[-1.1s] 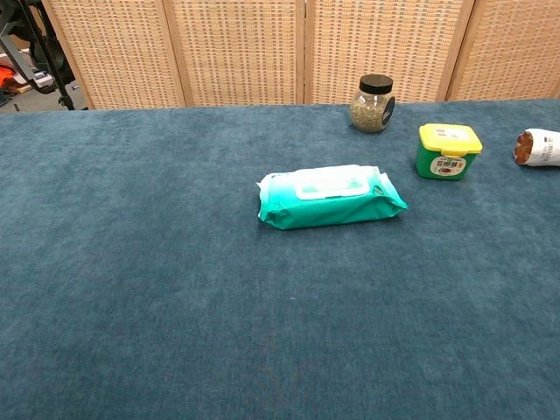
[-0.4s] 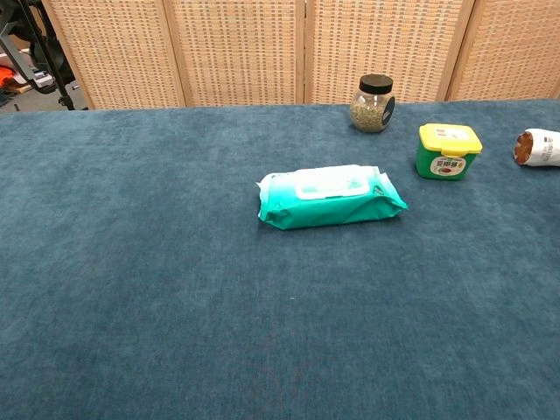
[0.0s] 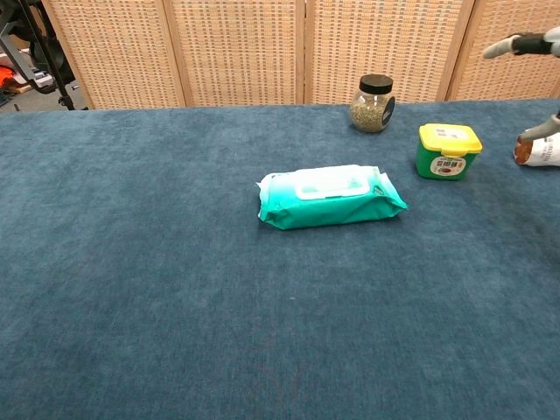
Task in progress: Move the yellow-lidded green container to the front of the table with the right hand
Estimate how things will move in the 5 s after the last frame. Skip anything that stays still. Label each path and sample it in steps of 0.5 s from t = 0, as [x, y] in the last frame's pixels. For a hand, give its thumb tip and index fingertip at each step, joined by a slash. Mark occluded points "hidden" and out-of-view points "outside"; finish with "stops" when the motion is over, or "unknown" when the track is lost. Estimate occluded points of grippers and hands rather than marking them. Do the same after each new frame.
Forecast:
green container with yellow lid: [448, 151] [448, 151] [448, 151] [452, 138] [478, 172] [510, 224] [512, 248] [512, 256] [512, 258] [510, 256] [513, 262]
five-fingered robot hand: [520, 138]/[484, 55] [462, 158]/[431, 98] [440, 163]/[416, 110] [446, 147]/[427, 106] [482, 183]/[454, 137] [527, 238]/[486, 184] [541, 261]/[489, 190] [557, 269]/[486, 172] [537, 286]/[458, 191] [503, 280]/[452, 218] [507, 273]/[475, 243]

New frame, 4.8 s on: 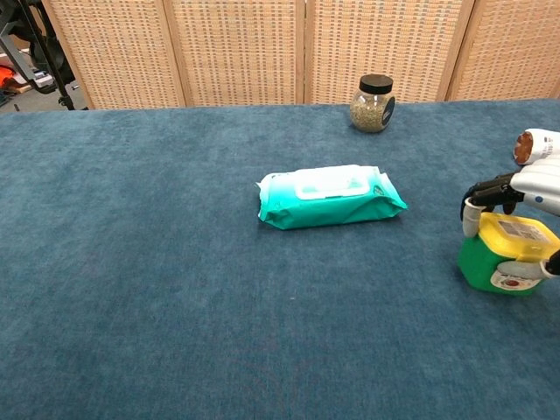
green container with yellow lid: [508, 253] [519, 275] [504, 271] [490, 263] [492, 263] [492, 263] [495, 261] [505, 260] [506, 283] [504, 281] [508, 270]
five-fingered robot hand: [499, 268]/[470, 235] [519, 280]/[483, 254] [514, 275]/[443, 228] [505, 256]/[415, 172] [510, 293]/[425, 192] [494, 297]/[425, 203] [496, 295]/[438, 210] [508, 292]/[454, 229] [519, 310]/[445, 261] [501, 288]/[424, 240] [491, 237]/[421, 190]

